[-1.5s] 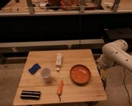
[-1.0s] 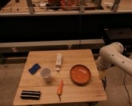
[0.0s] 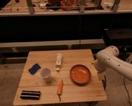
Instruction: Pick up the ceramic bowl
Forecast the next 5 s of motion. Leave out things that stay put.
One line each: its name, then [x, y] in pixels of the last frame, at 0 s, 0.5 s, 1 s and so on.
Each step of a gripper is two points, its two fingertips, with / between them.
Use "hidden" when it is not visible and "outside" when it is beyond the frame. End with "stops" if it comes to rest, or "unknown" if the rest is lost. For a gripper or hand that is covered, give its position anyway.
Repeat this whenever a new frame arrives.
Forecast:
robot's right gripper: [99, 79]/[91, 65] [98, 79]/[89, 66] [97, 79]/[87, 67] [96, 79]/[86, 67] [95, 79]/[84, 68] [94, 78]/[84, 68] [94, 78]/[83, 68] [94, 77]/[83, 68] stops

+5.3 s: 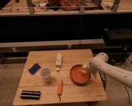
robot's right gripper: [94, 76]/[82, 68] [94, 76]/[81, 68] [94, 76]/[81, 69] [94, 76]/[81, 69] [94, 76]/[81, 69] [94, 76]/[81, 69] [93, 76]/[81, 70] [93, 76]/[80, 70] stops

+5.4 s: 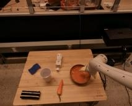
orange ceramic bowl: [80, 74] [80, 74] [80, 74] [80, 74] [80, 74] [80, 74] [78, 73] [77, 71] [76, 70] [75, 69] [76, 69]
robot's right gripper: [93, 77]/[80, 71] [92, 77]/[80, 71] [92, 77]/[79, 71] [92, 77]/[79, 71] [91, 77]/[79, 72] [90, 77]/[79, 72] [87, 75]/[82, 73] [85, 73]/[83, 72] [85, 72]/[83, 71] [85, 70]/[83, 70] [85, 69]/[83, 68]

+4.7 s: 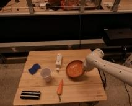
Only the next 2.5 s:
orange ceramic bowl: [75, 69] [76, 68] [76, 68] [76, 67] stops
robot's right gripper: [85, 70]/[83, 69] [85, 68]/[83, 68] [85, 68]/[83, 67] [85, 67]/[83, 66] stops

